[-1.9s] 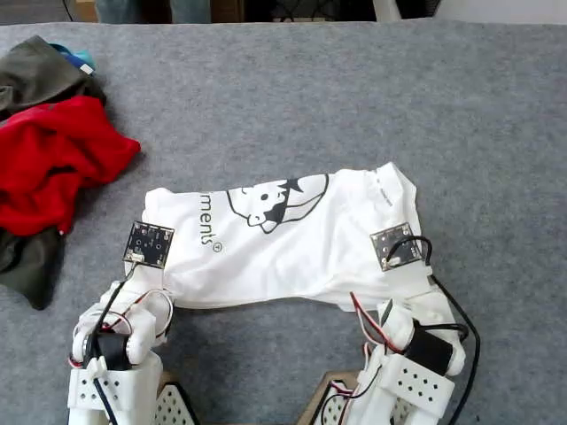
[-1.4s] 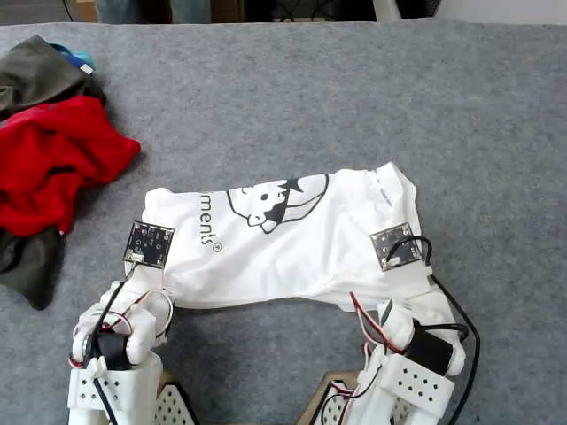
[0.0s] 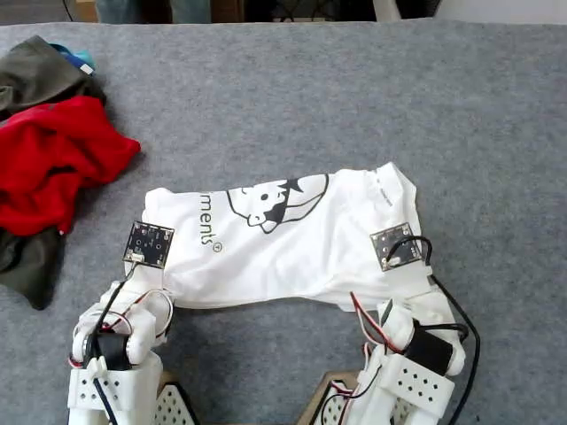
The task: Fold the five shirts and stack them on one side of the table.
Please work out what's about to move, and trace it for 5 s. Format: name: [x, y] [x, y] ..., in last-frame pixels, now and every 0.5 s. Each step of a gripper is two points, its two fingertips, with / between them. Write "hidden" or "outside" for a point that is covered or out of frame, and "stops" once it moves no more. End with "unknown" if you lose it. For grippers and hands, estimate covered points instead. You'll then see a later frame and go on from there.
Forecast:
white printed T-shirt: [288, 240] [288, 240] [288, 240] [289, 237] [289, 234] [275, 239] [268, 246] [291, 286] [311, 300] [328, 285] [318, 268]
left gripper: [159, 296]/[166, 297] [159, 296]/[166, 297] [159, 296]/[166, 297] [159, 296]/[166, 297] [139, 280]/[146, 281] [78, 237]/[86, 236] [18, 203]/[21, 201] [0, 230]/[0, 227] [0, 251]/[0, 248] [0, 262]/[0, 260] [2, 248]/[7, 245]
right gripper: [412, 280]/[419, 277] [412, 280]/[419, 277] [416, 276]/[423, 274] [429, 263]/[436, 260] [421, 261]/[428, 258] [421, 237]/[429, 234] [493, 203]/[507, 212] [555, 220]/[562, 232] [565, 222]/[565, 231] [565, 214]/[565, 223] [565, 180]/[565, 188]

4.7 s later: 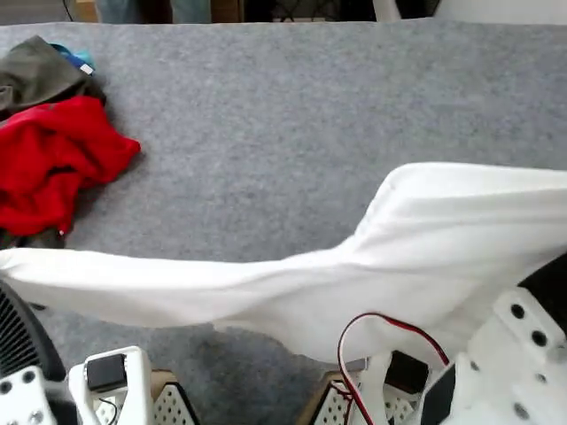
white printed T-shirt: [337, 280] [306, 259] [331, 242] [341, 242] [340, 252] [340, 256] [340, 257] [339, 255] [346, 235] [367, 182] [326, 193]
left gripper: [0, 270]/[0, 267] [4, 234]/[12, 230] [69, 143]/[78, 141] [160, 127]/[174, 127] [267, 162]/[291, 164] [304, 174]/[332, 174] [309, 181]/[332, 182] [317, 180]/[323, 181] [288, 129]/[295, 130] [173, 7]/[183, 7] [15, 133]/[26, 129]
right gripper: [565, 217]/[565, 226] [565, 156]/[565, 163] [473, 88]/[483, 86] [442, 120]/[454, 117] [452, 221]/[462, 218] [442, 254]/[451, 252] [438, 257]/[446, 254] [438, 257]/[446, 254] [494, 182]/[505, 178] [565, 113]/[565, 120] [565, 58]/[565, 66]

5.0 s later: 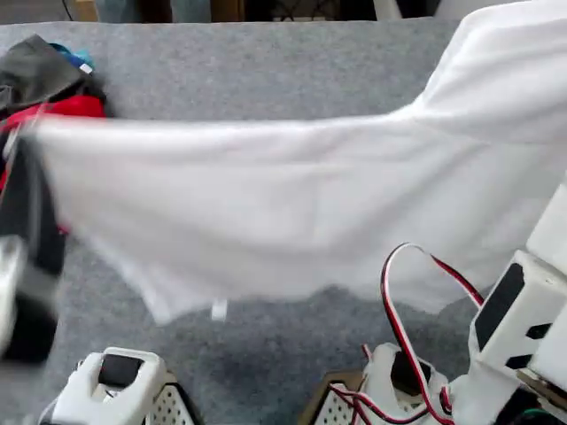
white printed T-shirt: [326, 193] [322, 191] [318, 188] [306, 174] [296, 161] [294, 156] [296, 172] [299, 202] [298, 215] [298, 219] [298, 224]
left gripper: [15, 133]/[26, 129] [51, 130]/[62, 127] [87, 127]/[97, 125] [110, 90]/[118, 89] [126, 55]/[133, 54] [132, 52]/[139, 52] [152, 106]/[159, 106] [182, 191]/[189, 192] [181, 254]/[188, 256] [186, 268]/[193, 270] [175, 270]/[182, 272]
right gripper: [565, 58]/[565, 66] [539, 39]/[548, 41] [511, 20]/[529, 17] [450, 17]/[465, 14] [424, 3]/[436, 2] [413, 0]/[423, 0] [406, 39]/[414, 38] [400, 105]/[407, 101] [413, 170]/[420, 165] [420, 264]/[427, 259] [420, 282]/[427, 277]

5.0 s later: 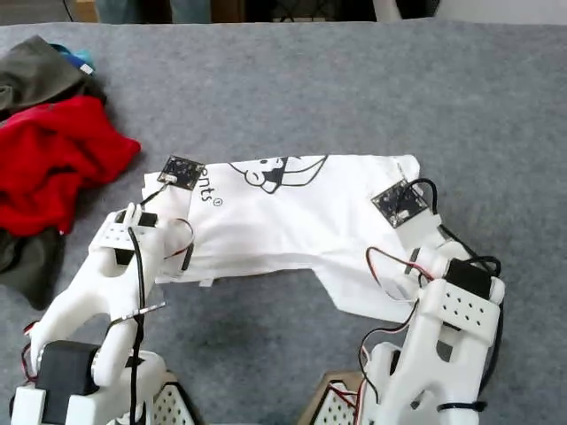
left gripper: [175, 270]/[182, 272] [175, 275]/[182, 278] [172, 282]/[179, 284] [167, 278]/[175, 281] [164, 287]/[174, 290] [152, 266]/[178, 267] [149, 225]/[171, 226] [161, 220]/[176, 221] stops
right gripper: [420, 282]/[427, 277] [425, 287]/[432, 282] [425, 288]/[432, 282] [425, 288]/[432, 282] [425, 288]/[432, 282] [418, 286]/[437, 273] [395, 267]/[420, 250] [377, 273]/[400, 258] [377, 308]/[400, 293] [385, 291]/[410, 275] [380, 279]/[403, 264]

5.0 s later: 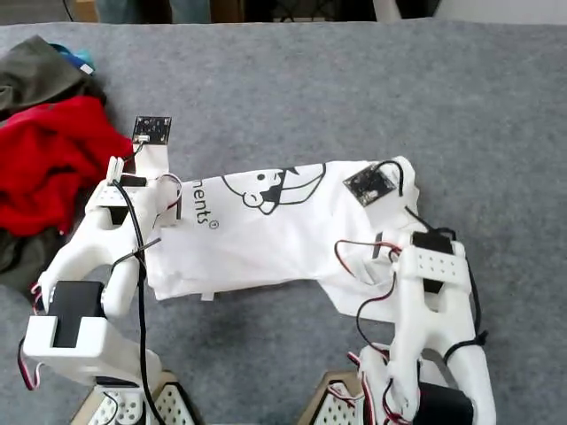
left gripper: [161, 220]/[176, 221] [161, 220]/[176, 221] [161, 220]/[176, 221] [161, 220]/[176, 221] [161, 220]/[176, 221] [161, 220]/[177, 221] [161, 220]/[177, 220] [161, 220]/[177, 219] [152, 214]/[171, 212] [150, 227]/[170, 223] [155, 235]/[175, 228]
right gripper: [380, 279]/[403, 264] [380, 300]/[403, 283] [384, 291]/[406, 273] [380, 289]/[400, 272] [388, 289]/[409, 272] [398, 257]/[417, 241] [408, 216]/[425, 202] [418, 175]/[433, 164] [442, 185]/[459, 171] [402, 273]/[419, 254] [366, 300]/[379, 275]

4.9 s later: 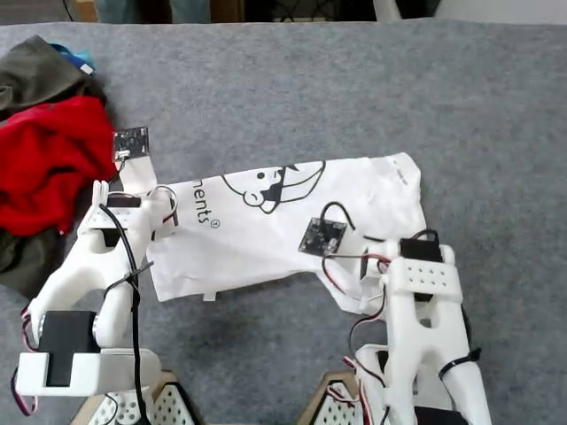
white printed T-shirt: [295, 230] [295, 230] [295, 230] [295, 230] [295, 230] [295, 230] [295, 230] [294, 228] [291, 226] [289, 224] [286, 221]
right gripper: [367, 301]/[380, 276] [362, 296]/[376, 270] [357, 292]/[371, 264] [356, 289]/[369, 261] [371, 297]/[376, 267] [374, 308]/[375, 278] [373, 302]/[375, 283] [377, 286]/[378, 275] [375, 265]/[375, 243] [373, 244]/[372, 211] [372, 230]/[369, 186]

